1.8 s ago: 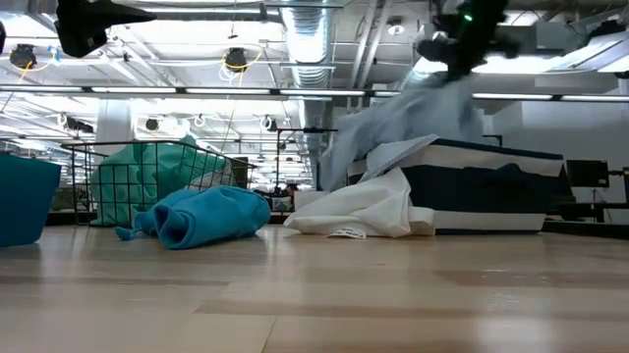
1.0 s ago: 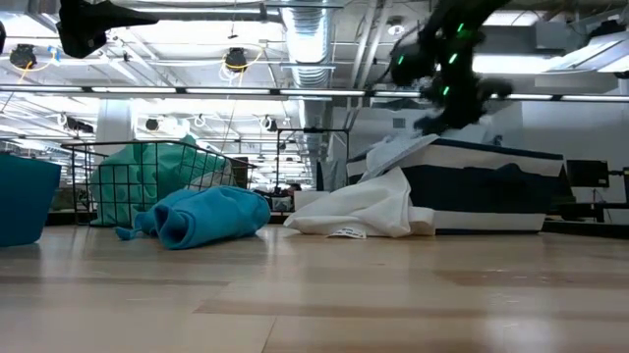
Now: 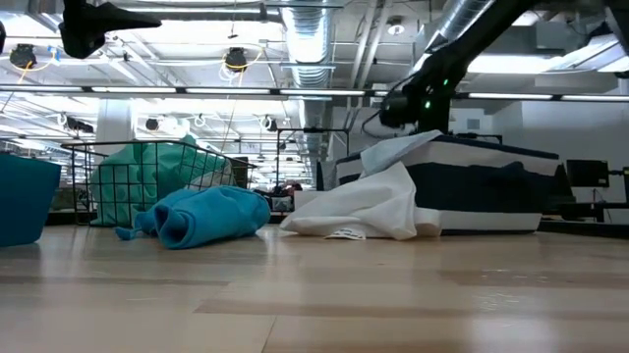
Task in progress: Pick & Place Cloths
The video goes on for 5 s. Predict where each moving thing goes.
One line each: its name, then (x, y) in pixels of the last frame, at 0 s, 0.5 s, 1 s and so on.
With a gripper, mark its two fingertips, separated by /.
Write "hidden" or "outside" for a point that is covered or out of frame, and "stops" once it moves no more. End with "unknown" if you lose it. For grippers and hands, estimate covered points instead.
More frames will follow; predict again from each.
light grey cloth: (411, 165) (411, 165) (411, 165) (411, 165) (415, 162) hidden hidden (435, 169) (433, 173) (432, 174) hidden
robot's right gripper: (418, 206)/(425, 204) (408, 129)/(424, 133) (397, 108)/(395, 111) (400, 167)/(385, 148) (392, 148)/(392, 147) (439, 130)/(440, 130) (451, 222)/(451, 222) (430, 171)/(438, 170) (410, 88)/(424, 99) (406, 90)/(428, 111) (390, 194)/(420, 199)

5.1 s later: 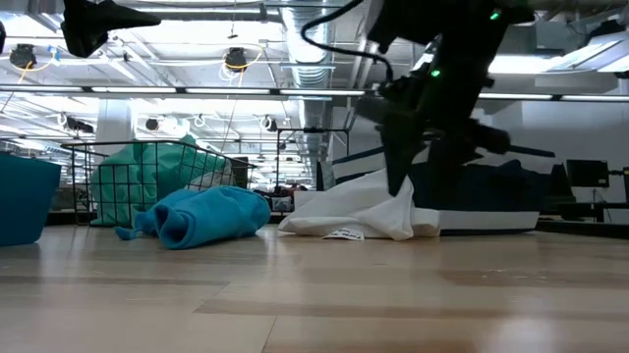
white cloth: (363, 209) (346, 206) (332, 172) (308, 132) (258, 126) (243, 120) (260, 73) (235, 54) (182, 86) (179, 145) (185, 169)
robot's left gripper: (160, 20)/outside (160, 20)/outside (171, 4)/outside outside (260, 33)/outside (280, 62)/(281, 28) (295, 9)/(295, 7) outside (208, 34)/(208, 34) (202, 131)/(202, 131) (190, 195)/(191, 195)
robot's right gripper: (385, 200)/(415, 203) (372, 196)/(373, 196) (322, 91)/(322, 91) (291, 12)/(291, 12) outside outside outside outside outside outside outside

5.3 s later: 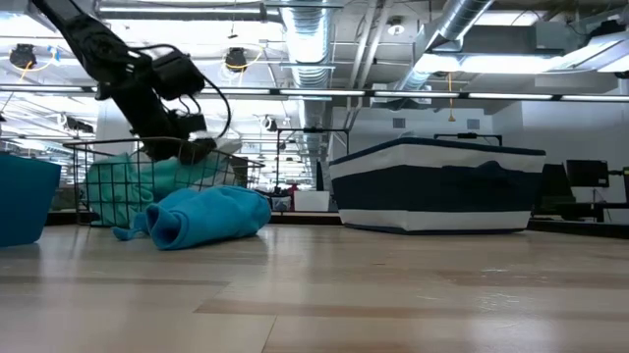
white cloth: (189, 169) (187, 155) (182, 167) (180, 175) (180, 180) stops
blue cloth: (200, 217) (200, 217) (200, 217) (200, 217) (200, 217) (200, 217) (200, 217) (200, 217) (200, 217) (204, 211) (227, 185)
robot's left gripper: (192, 187)/(200, 188) (185, 133)/(203, 133) (176, 133)/(193, 134) (165, 190)/(184, 194) (174, 164)/(192, 165) (181, 115)/(197, 113) (219, 94)/(219, 94) (222, 7)/(222, 7) (236, 88)/(232, 79) (241, 156)/(242, 156) (232, 212)/(235, 219)

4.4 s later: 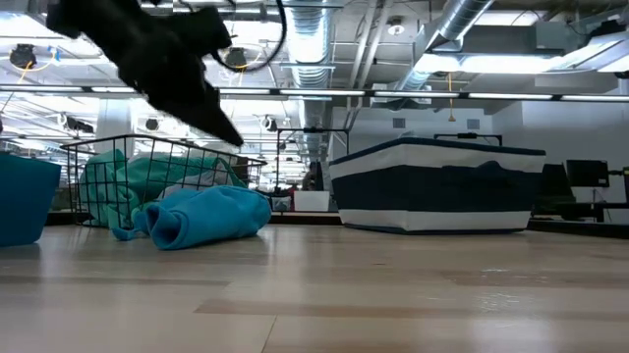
white cloth: (180, 180) (180, 180) (180, 180) (180, 180) (180, 180) (181, 181) (184, 183) (189, 183) (193, 182) (193, 182) (198, 182)
blue cloth: (200, 217) (222, 190) (245, 163) (244, 132) (209, 96) (187, 132) (181, 158) (184, 152) (186, 133) (183, 134) (186, 146)
robot's left gripper: (241, 143)/(237, 139) (234, 205)/(237, 213) (237, 211)/(237, 211) (267, 22)/(267, 22) (220, 27)/(220, 27) (188, 126)/(188, 126) (168, 171)/(170, 171) (185, 155)/(199, 147) (215, 88)/(227, 72) (190, 89)/(192, 88) (154, 191)/(155, 191)

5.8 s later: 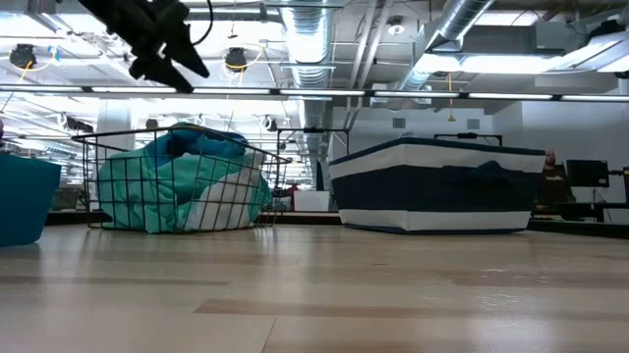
robot's left gripper: (192, 90)/(207, 78) outside outside (164, 5)/(164, 5) outside outside (131, 22)/(131, 22) (141, 57)/(141, 57) stops
robot's right gripper: outside outside outside outside outside (506, 5)/(506, 5) (506, 18)/(506, 18) (495, 65)/(495, 65) (492, 111)/(492, 111) stops

